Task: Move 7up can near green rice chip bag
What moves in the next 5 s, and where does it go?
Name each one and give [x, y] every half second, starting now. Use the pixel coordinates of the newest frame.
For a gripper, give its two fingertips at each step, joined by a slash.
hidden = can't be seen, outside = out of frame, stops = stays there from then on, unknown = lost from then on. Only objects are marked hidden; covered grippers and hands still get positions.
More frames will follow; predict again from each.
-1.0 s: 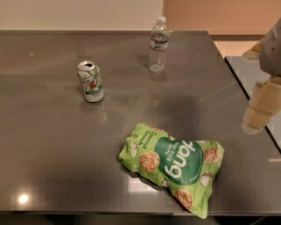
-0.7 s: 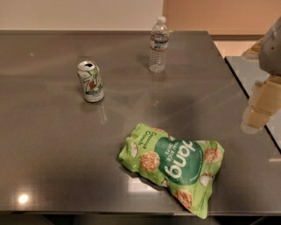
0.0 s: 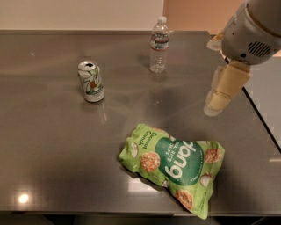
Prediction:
7up can: [91, 82] [91, 82] [91, 82] [91, 82] [91, 82] [91, 82] [91, 82] [91, 82] [91, 81] [97, 78] [115, 74]
robot gripper: [211, 112]/[209, 46] [175, 102]/[177, 42] [146, 96]/[152, 42] [122, 92]/[132, 44] [102, 91]/[117, 46] [90, 90]/[106, 48] [84, 91]/[101, 49] [82, 90]/[96, 55] [85, 85]/[91, 68] [91, 81]/[97, 65] [109, 77]/[115, 61]

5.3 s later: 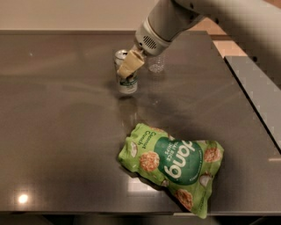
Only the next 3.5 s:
7up can: [126, 72] [147, 76] [163, 84] [175, 93] [180, 100] [183, 106] [184, 110] [186, 113]
robot gripper: [121, 75]/[126, 58] [142, 79]/[147, 62] [159, 87]/[163, 69] [171, 96]/[175, 77] [177, 104]/[181, 84] [180, 112]/[186, 88] [180, 121]/[191, 85] [180, 129]/[197, 82]

